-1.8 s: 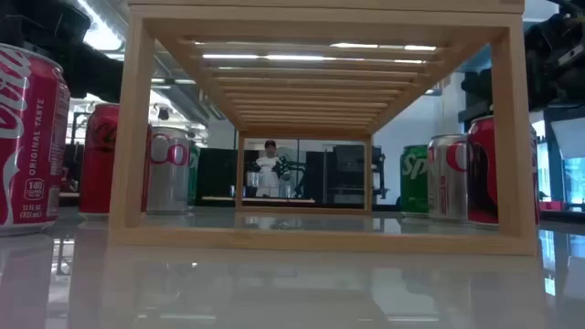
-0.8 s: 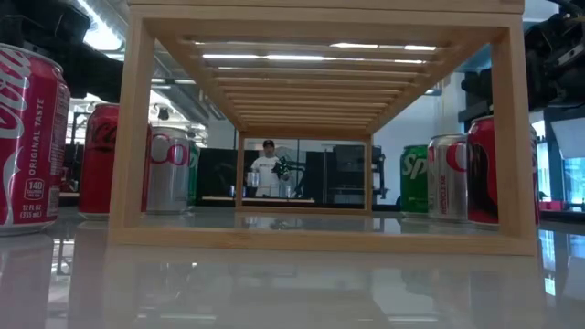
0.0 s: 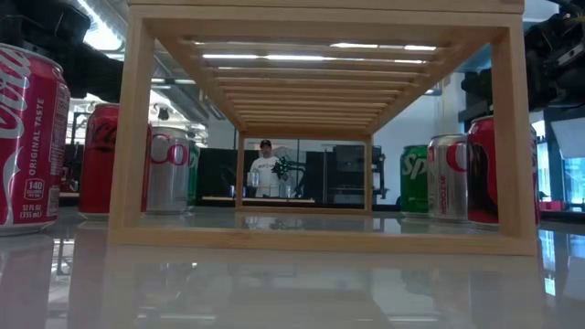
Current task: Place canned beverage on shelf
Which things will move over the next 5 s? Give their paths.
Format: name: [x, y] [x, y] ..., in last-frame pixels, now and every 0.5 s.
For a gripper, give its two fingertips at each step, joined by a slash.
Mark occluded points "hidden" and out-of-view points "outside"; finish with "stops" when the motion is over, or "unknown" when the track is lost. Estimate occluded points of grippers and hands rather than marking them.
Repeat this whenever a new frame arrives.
robot's left gripper: [147, 76]/[147, 76] [155, 74]/[155, 74] [159, 81]/[158, 76] [158, 93]/[160, 78] [152, 85]/[158, 64] [152, 62]/[159, 41] [180, 41]/[192, 26] [212, 53]/[223, 43] [195, 97]/[207, 87] [173, 110]/[186, 106] [174, 110]/[188, 105]

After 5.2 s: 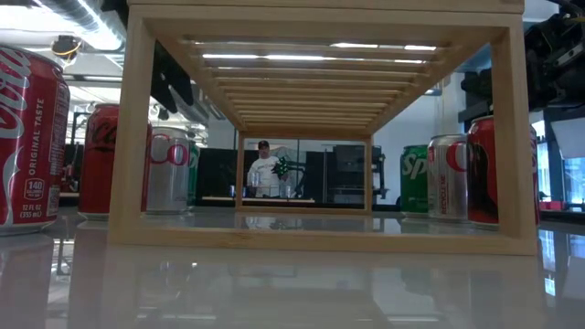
green Sprite can: [181, 175] [181, 175] [181, 175] [181, 175] [181, 175] [181, 175] [181, 175] [186, 128] [196, 88] [203, 80] hidden
robot's left gripper: [175, 110]/[190, 104] [181, 109]/[197, 98] [188, 121]/[202, 113] [179, 137]/[192, 132] [174, 155]/[186, 153] [173, 157]/[183, 158] [173, 156]/[181, 157] [184, 112]/[192, 109] [194, 76]/[200, 69] [202, 71]/[205, 62] [217, 62]/[220, 48]

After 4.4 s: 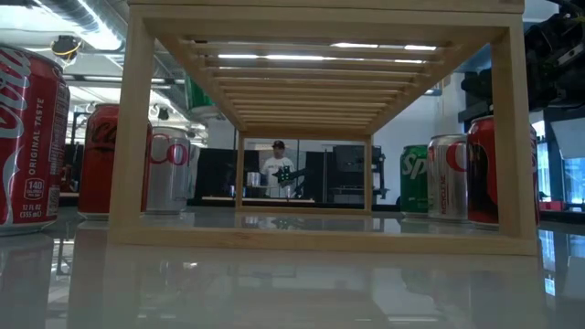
green Sprite can: [203, 80] hidden hidden hidden [203, 78] [187, 97] hidden hidden hidden hidden hidden
robot's left gripper: [201, 72]/[204, 63] [212, 67]/[215, 55] [240, 52]/[243, 35] [229, 61]/[232, 49] [206, 68]/[208, 57] [186, 87]/[186, 80] [177, 141]/[174, 138] [176, 157]/[164, 156] [182, 157]/[163, 156] stops

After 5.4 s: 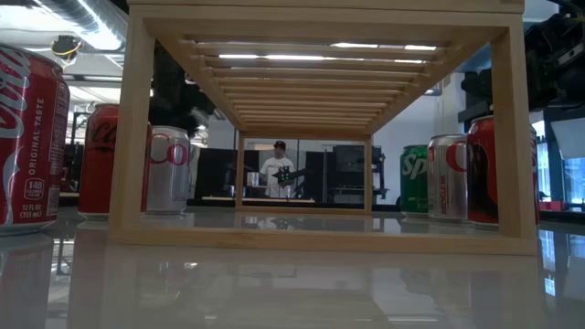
robot's left gripper: [179, 158]/[163, 157] [172, 158]/[171, 156] [170, 158]/[184, 156] [170, 158]/[184, 156] [171, 158]/[183, 156] [176, 158]/[179, 156] [185, 157]/[174, 154] [189, 157]/[171, 155] [190, 157]/[170, 155] [189, 157]/[171, 155] [192, 156]/[177, 155]

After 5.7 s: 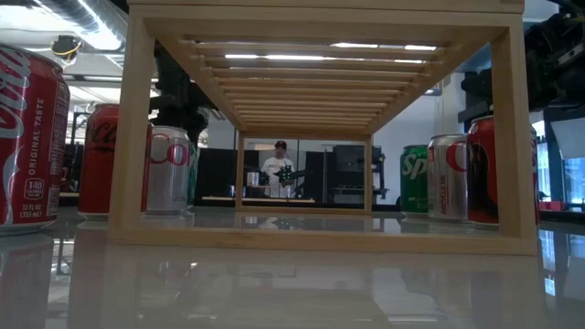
green Sprite can: [179, 175] [179, 175] [179, 175] [179, 175] [179, 175] [179, 175] [179, 175] [183, 163] [193, 133] [209, 90] [226, 60]
robot's left gripper: [191, 156]/[179, 156] [187, 156]/[179, 156] [194, 150]/[188, 149] [192, 137]/[193, 134] [184, 138]/[186, 134] [178, 153]/[180, 150] [178, 157]/[179, 155] [177, 155]/[177, 155] [188, 124]/[189, 122] [211, 82]/[213, 78] [226, 63]/[227, 55]
robot's right gripper: [449, 91]/[449, 91] [449, 91]/[449, 91] [449, 92]/[449, 92] [449, 91]/[449, 91] [449, 92]/[449, 92] [449, 91]/[449, 91] [449, 92]/[449, 92] [449, 92]/[449, 92] [449, 92]/[449, 92] [448, 91]/[448, 91] [447, 62]/[443, 68]

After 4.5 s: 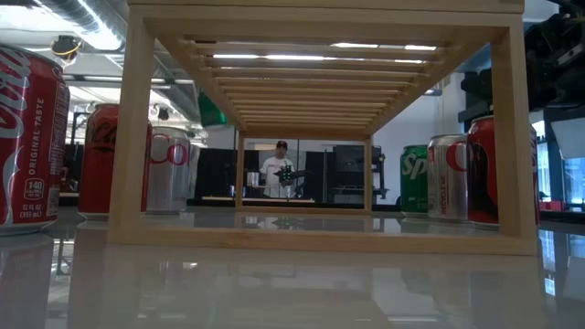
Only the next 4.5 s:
green Sprite can: [209, 90] [226, 60] [241, 44] [251, 38] [252, 38] [252, 38] [252, 38] [253, 38] hidden hidden
robot's left gripper: [211, 82]/[213, 78] [226, 63]/[227, 55] [247, 51]/[250, 37] [247, 51]/[250, 37] [247, 51]/[250, 37] [247, 51]/[250, 37] [247, 51]/[250, 37] [247, 51]/[250, 37] [249, 48]/[252, 34] [256, 40]/[257, 24]
robot's right gripper: [448, 91]/[448, 91] [447, 62]/[443, 68] [440, 32]/[436, 53] [389, 31]/[397, 47] [351, 33]/[362, 43] [326, 19]/[337, 31] [288, 25]/[303, 32] [267, 34]/[280, 49] [261, 41]/[272, 57] [254, 43]/[265, 59]

